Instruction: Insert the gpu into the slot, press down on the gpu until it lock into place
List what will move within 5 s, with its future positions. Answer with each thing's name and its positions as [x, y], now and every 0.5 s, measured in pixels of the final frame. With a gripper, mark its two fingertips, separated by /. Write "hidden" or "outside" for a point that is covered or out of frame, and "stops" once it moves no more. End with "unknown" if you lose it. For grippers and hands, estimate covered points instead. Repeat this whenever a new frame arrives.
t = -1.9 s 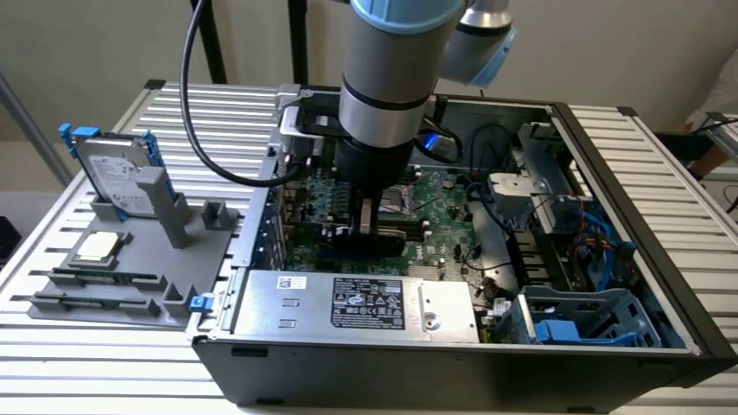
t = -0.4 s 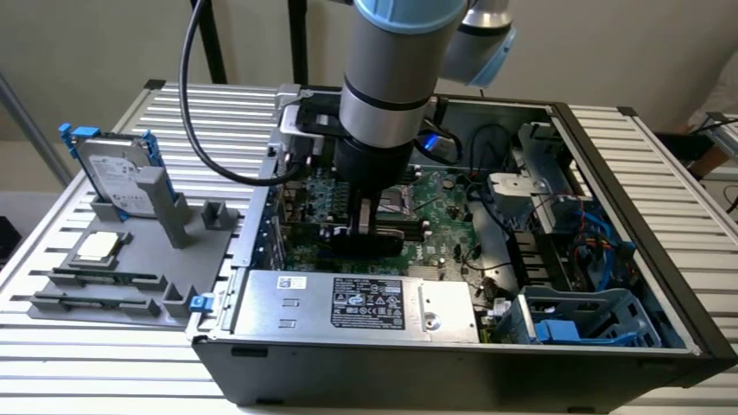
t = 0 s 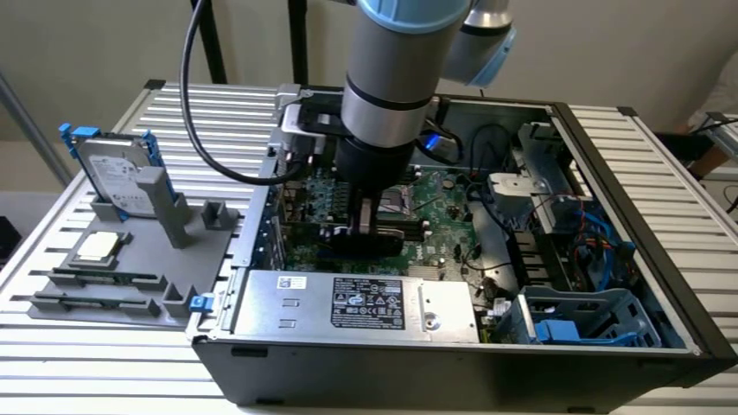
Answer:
gripper: [353, 227]/[352, 237] [354, 227]/[353, 238] [354, 228]/[353, 238] [353, 229]/[353, 239] [353, 229]/[353, 240] [353, 230]/[353, 240] [354, 227]/[353, 242] [354, 224]/[353, 239] [354, 213]/[354, 228] [353, 208]/[353, 216] [350, 211]/[350, 211]

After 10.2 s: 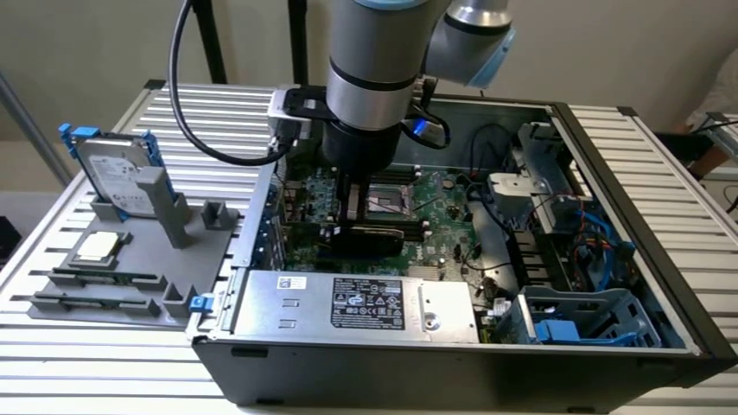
gripper: [344, 223]/[344, 223] [343, 219]/[343, 220] [342, 215]/[342, 215] [342, 215]/[342, 215] [342, 212]/[341, 218] [342, 207]/[341, 223] [343, 208]/[342, 229] [343, 212]/[342, 232] [343, 216]/[342, 236] stops

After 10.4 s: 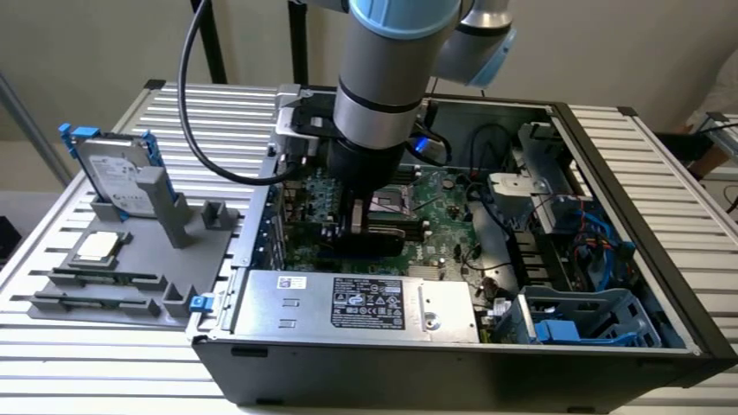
gripper: [344, 229]/[344, 239] [343, 229]/[343, 239] [343, 229]/[343, 240] [343, 230]/[342, 240] [342, 230]/[342, 241] [342, 230]/[342, 241] [342, 221]/[342, 237] [342, 214]/[342, 229] [342, 219]/[342, 220] stops

